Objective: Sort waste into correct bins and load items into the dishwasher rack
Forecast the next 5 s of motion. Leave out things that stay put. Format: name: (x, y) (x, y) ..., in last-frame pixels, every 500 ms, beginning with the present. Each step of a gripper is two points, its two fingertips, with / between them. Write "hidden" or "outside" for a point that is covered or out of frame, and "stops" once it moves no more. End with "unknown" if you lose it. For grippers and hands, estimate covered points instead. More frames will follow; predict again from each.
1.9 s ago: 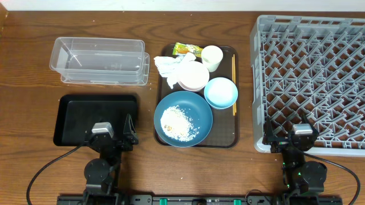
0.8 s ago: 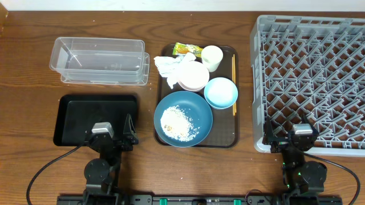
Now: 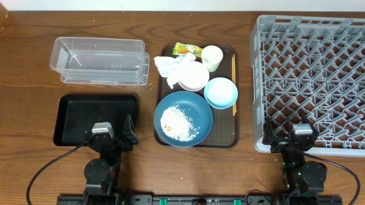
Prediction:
robot's left gripper: (102, 117)/(129, 115) (119, 112)/(139, 114) (117, 105)/(137, 106) (134, 91)/(158, 87) (178, 104)/(204, 112) (201, 118)/(223, 130) (203, 118)/(221, 128) (204, 124)/(219, 133) (207, 126)/(215, 130) (209, 127)/(210, 127) (209, 126)/(210, 126)

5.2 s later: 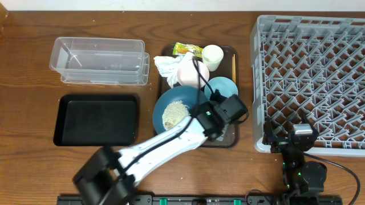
dark blue plate: (182, 113) (161, 104) (140, 96) (135, 89) (127, 88) (115, 91) (99, 100) (85, 108) (105, 108) (128, 109) (158, 112)
pile of rice: (177, 118) (156, 111) (135, 103) (130, 100) (117, 110) (111, 117) stops
robot's left gripper: (210, 122)/(211, 122) (186, 96)/(187, 96) (154, 75)/(155, 74) (146, 70)/(146, 69) (127, 73)/(127, 72) (107, 72)/(107, 72) (87, 88)/(87, 87) (68, 93)/(68, 93) (85, 97)/(84, 97) (134, 107)/(135, 107) (183, 119)/(184, 119)

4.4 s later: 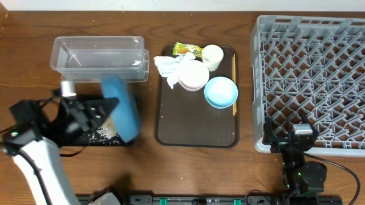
dark blue plate: (121, 108) (152, 111) (182, 114) (183, 118) stops
robot's left gripper: (120, 101)/(120, 101) (176, 117)/(177, 117) (209, 122)/(210, 122) (207, 122)/(219, 128) (204, 95)/(221, 101) (185, 74)/(207, 81) (134, 58)/(160, 57) (71, 71)/(95, 58) (53, 82)/(78, 64) stops
robot's right gripper: (268, 117)/(300, 115) (268, 117)/(300, 115) (268, 117)/(300, 115) (268, 117)/(300, 115) (268, 117)/(300, 115) (268, 117)/(300, 115) (268, 117)/(300, 115) (268, 117)/(300, 115) (277, 111)/(316, 106) (278, 103)/(321, 87) (225, 52)/(247, 30)

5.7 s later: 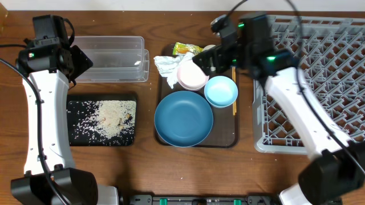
light blue bowl: (221, 92) (221, 92) (221, 92) (221, 92) (222, 92) (223, 92) (237, 81) (270, 54) (308, 34) (318, 33) (317, 37)
robot's right gripper: (193, 61)/(216, 51) (196, 75)/(223, 69) (201, 86)/(217, 84) (199, 90)/(214, 88) (202, 92)/(214, 90) (206, 95)/(212, 94) (211, 91)/(211, 91) (244, 45)/(244, 45) (322, 22)/(322, 22) (320, 28)/(320, 28) (341, 32)/(341, 32)

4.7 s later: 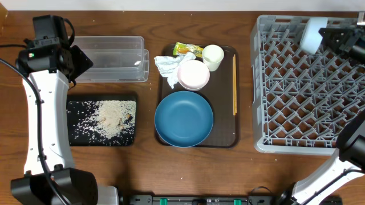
light blue bowl: (313, 35) (320, 39) (321, 40) (318, 37) (320, 42) (323, 48) (324, 53) stops
robot's right gripper: (322, 30)/(322, 30) (339, 31)/(339, 31) (327, 38)/(327, 38) (328, 31)/(328, 31) (327, 36)/(327, 36) (350, 28)/(344, 37) outside (310, 17)/(331, 30) (223, 38)/(250, 37) (195, 37)/(218, 31) (196, 53)/(210, 50)

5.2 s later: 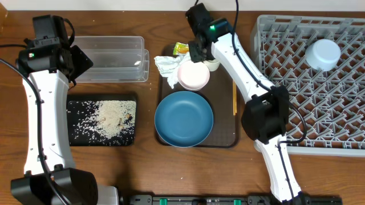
cream cup: (213, 58) (213, 58) (213, 59) (217, 54) (302, 44) (308, 61) (312, 74) (317, 83) (319, 88) stops
robot's right gripper: (198, 56)/(208, 55) (199, 59)/(206, 58) (202, 61)/(205, 60) (211, 51)/(211, 51) (303, 38)/(303, 38) (327, 55)/(327, 55) (326, 70)/(326, 70) (340, 78)/(339, 81) (349, 55)/(355, 61) (222, 39)/(249, 37) (167, 62)/(187, 56)

